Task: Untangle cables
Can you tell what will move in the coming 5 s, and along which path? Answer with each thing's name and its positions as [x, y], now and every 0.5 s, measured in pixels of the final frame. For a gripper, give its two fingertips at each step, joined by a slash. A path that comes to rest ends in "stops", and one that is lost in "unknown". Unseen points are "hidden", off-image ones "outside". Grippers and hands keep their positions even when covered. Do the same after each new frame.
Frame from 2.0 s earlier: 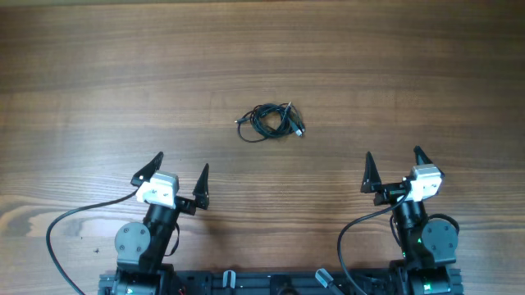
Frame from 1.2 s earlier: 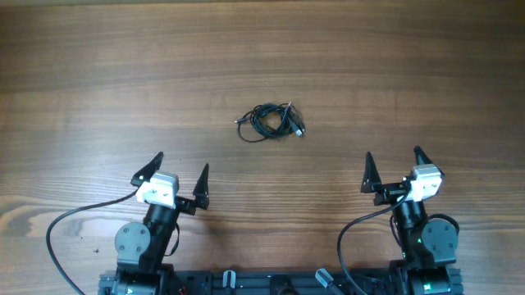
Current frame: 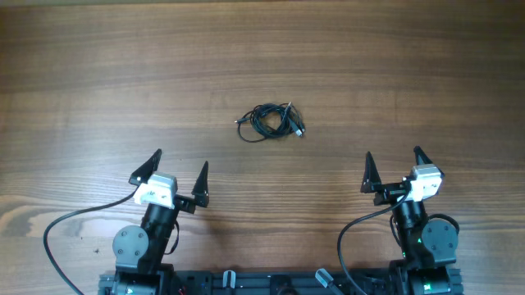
tangled black cables: [272, 121] [272, 121] [272, 121] [272, 121] [279, 125] [297, 133] [310, 150] [299, 150] [285, 141] [284, 141] [278, 147]
robot's left gripper: [161, 150]/[205, 162] [161, 152]/[203, 156] [183, 137]/[221, 141] [229, 106]/[264, 102] [253, 131]/[274, 126] [281, 122]/[281, 122] [301, 150]/[303, 150] [281, 143]/[281, 143] [246, 129]/[246, 129] [274, 139]/[274, 139] [267, 145]/[268, 145]
robot's right gripper: [368, 153]/[413, 148] [366, 150]/[410, 146] [339, 150]/[375, 144] [338, 146]/[373, 144] [338, 146]/[373, 144] [335, 143]/[369, 139] [323, 152]/[326, 152] [312, 147]/[313, 147] [325, 130]/[333, 134] [298, 150]/[305, 148] [320, 156]/[329, 158]

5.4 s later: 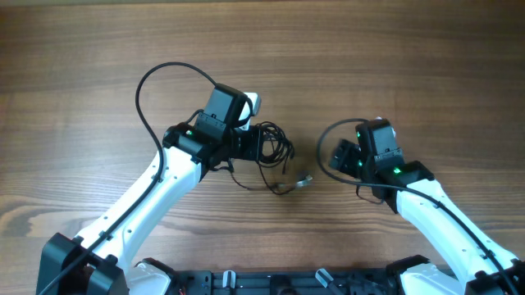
tangled black cables: [273, 151] [280, 158] [285, 160] [285, 158] [285, 159] [286, 160] [286, 160] [278, 160] [278, 161] [282, 163] [288, 161]
robot's left gripper: [260, 142]/[260, 142] [280, 145]/[280, 145] [279, 154]/[280, 154] [277, 148]/[277, 148] [280, 148]/[280, 148] [280, 149]/[280, 149] [284, 151]/[284, 151] [277, 150]/[277, 150] [265, 142]/[265, 142] [281, 150]/[281, 150] [274, 156]/[274, 156]
robot's right gripper: [334, 152]/[361, 164] [300, 154]/[305, 153] [311, 160]/[320, 164] [301, 148]/[312, 151] [304, 154]/[308, 154] [303, 154]/[308, 151] [315, 152]/[316, 151] [295, 167]/[304, 160] [290, 174]/[301, 164] [303, 159]/[308, 156] [337, 170]/[342, 172]

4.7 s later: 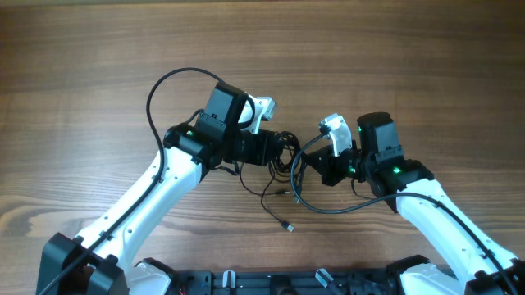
tangled black cables: [282, 164] [290, 163] [290, 167] [288, 169] [286, 168] [280, 163] [272, 156] [268, 160] [252, 165] stops
robot's left gripper: [280, 150]/[281, 150] [269, 153]/[269, 153] [285, 162]/[285, 163] [275, 157]/[275, 158] [274, 157]/[274, 157] [274, 156]/[274, 156] [244, 143]/[245, 143] [244, 146]/[260, 148] [224, 151]/[242, 153] [206, 146]/[225, 145] [195, 157]/[212, 156]
robot's right gripper: [306, 158]/[306, 158] [331, 159]/[351, 167] [298, 154]/[305, 151] [300, 159]/[303, 157] [304, 157]/[304, 157] [306, 155]/[307, 155] [360, 174]/[364, 177] [301, 153]/[325, 153] [304, 173]/[330, 174] [306, 178]/[331, 180] [306, 178]/[332, 181]

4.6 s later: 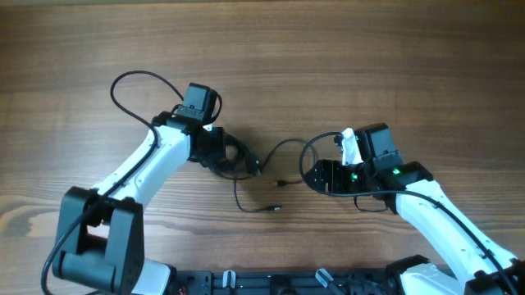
tangled black cables: [250, 165] [250, 164] [257, 164] [272, 166] [269, 159] [257, 150] [257, 155] [257, 161] [259, 161] stops
robot's left gripper: [202, 149]/[220, 148] [195, 159]/[211, 157] [215, 162]/[215, 162] [251, 148]/[251, 148] [272, 154]/[272, 154] [237, 151]/[245, 153] [237, 171]/[237, 171] [191, 142]/[196, 137] [236, 146]/[245, 145] [238, 156]/[250, 155] [235, 160]/[244, 160]
robot's right gripper: [306, 178]/[331, 180] [306, 178]/[332, 180] [306, 179]/[327, 180] [287, 155]/[312, 147] [288, 141]/[293, 139] [265, 137]/[266, 136] [303, 145]/[304, 145] [284, 136]/[284, 136] [260, 140]/[260, 140] stops

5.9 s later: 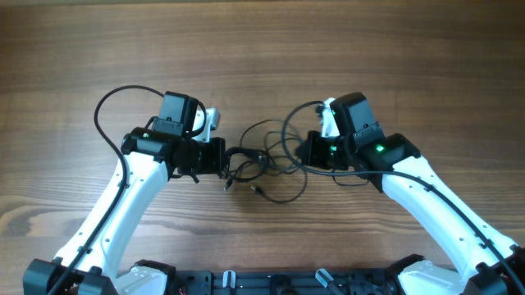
tangled black cables: [262, 161] [270, 167] [278, 172] [284, 176] [286, 176] [300, 172] [304, 166] [283, 157] [279, 156] [271, 156] [258, 157]
robot's left gripper: [225, 161]/[226, 161] [238, 152]/[238, 152] [253, 145]/[253, 145] [245, 151]/[245, 151] [244, 152]/[245, 152] [238, 155]/[238, 155] [224, 153]/[224, 153] [243, 157]/[255, 157] [251, 140]/[251, 140] [249, 138]/[249, 138] [221, 140]/[221, 140]
robot's right gripper: [300, 153]/[301, 153] [293, 132]/[308, 132] [267, 154]/[273, 148] [266, 157]/[267, 156] [264, 155]/[265, 154] [262, 151]/[263, 150] [302, 136]/[303, 136] [265, 128]/[266, 128] [259, 131]/[265, 131] [272, 138]/[272, 138] [302, 134]/[318, 142]

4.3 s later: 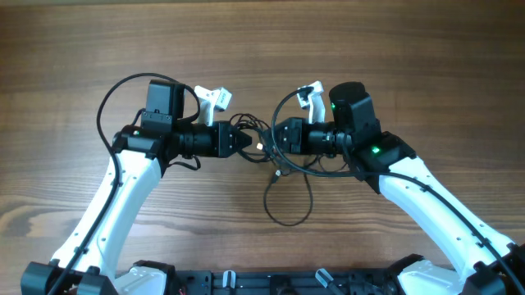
tangled black cables: [276, 156] [264, 156] [265, 158] [276, 160] [277, 166] [267, 166] [261, 157] [252, 130] [232, 143] [220, 162] [214, 167]
robot's left gripper: [250, 140]/[250, 140] [242, 144]/[242, 144] [237, 148]/[237, 148] [251, 144]/[251, 144] [245, 152]/[245, 152] [228, 160]/[228, 160] [220, 156]/[220, 156] [226, 77]/[226, 77] [196, 76]/[198, 76] [193, 138]/[204, 133] [193, 156]/[205, 150]
robot's right gripper: [265, 134]/[271, 135] [302, 154]/[304, 155] [266, 129]/[277, 127] [262, 143]/[268, 141] [278, 150]/[278, 151] [290, 151]/[291, 152] [303, 126]/[307, 132] [279, 128]/[296, 133] [281, 126]/[298, 131] [262, 162]/[281, 162] [245, 167]/[245, 167]

